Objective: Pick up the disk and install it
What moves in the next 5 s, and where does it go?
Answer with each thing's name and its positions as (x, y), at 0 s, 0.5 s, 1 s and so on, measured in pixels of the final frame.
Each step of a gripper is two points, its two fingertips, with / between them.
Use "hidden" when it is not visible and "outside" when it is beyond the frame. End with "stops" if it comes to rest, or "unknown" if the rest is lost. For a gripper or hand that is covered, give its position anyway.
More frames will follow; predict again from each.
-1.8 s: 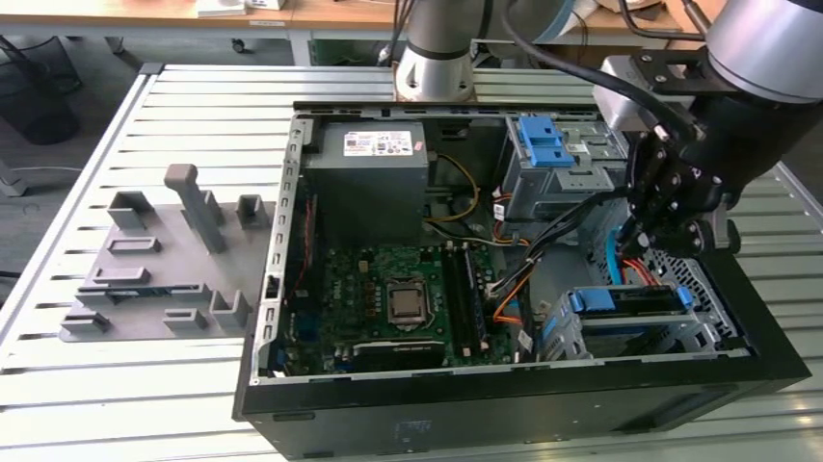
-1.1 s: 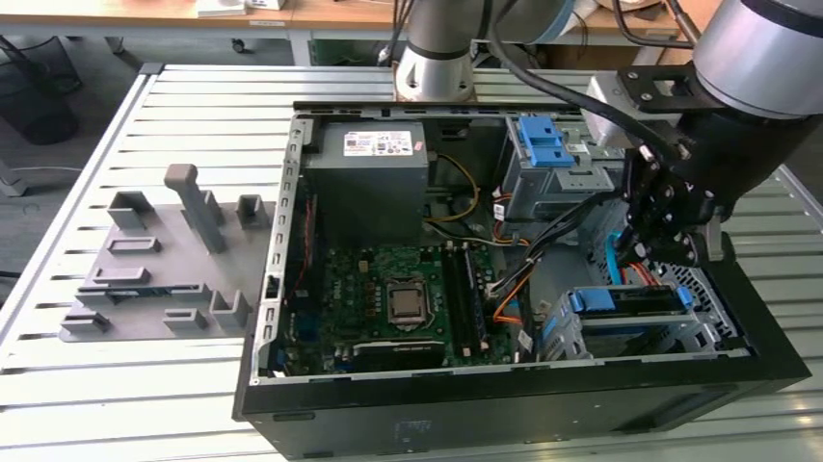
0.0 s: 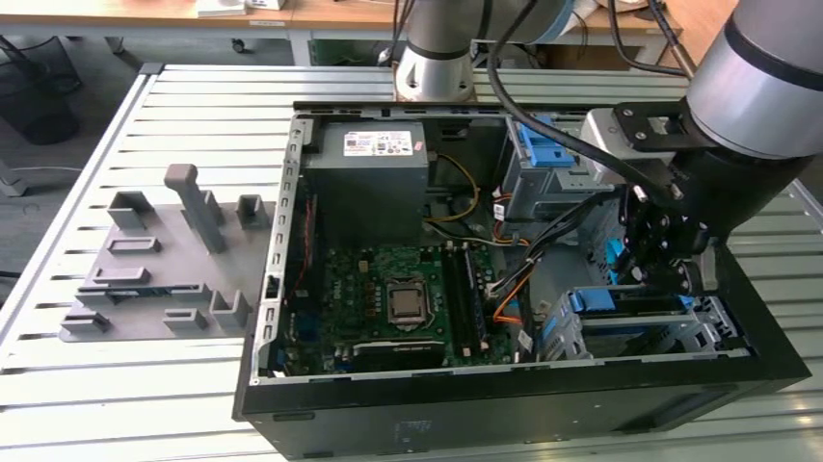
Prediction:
gripper: (627, 272)/(629, 278) (627, 274)/(629, 280) (628, 279)/(631, 285) (632, 280)/(634, 286) (633, 282)/(635, 288) stops

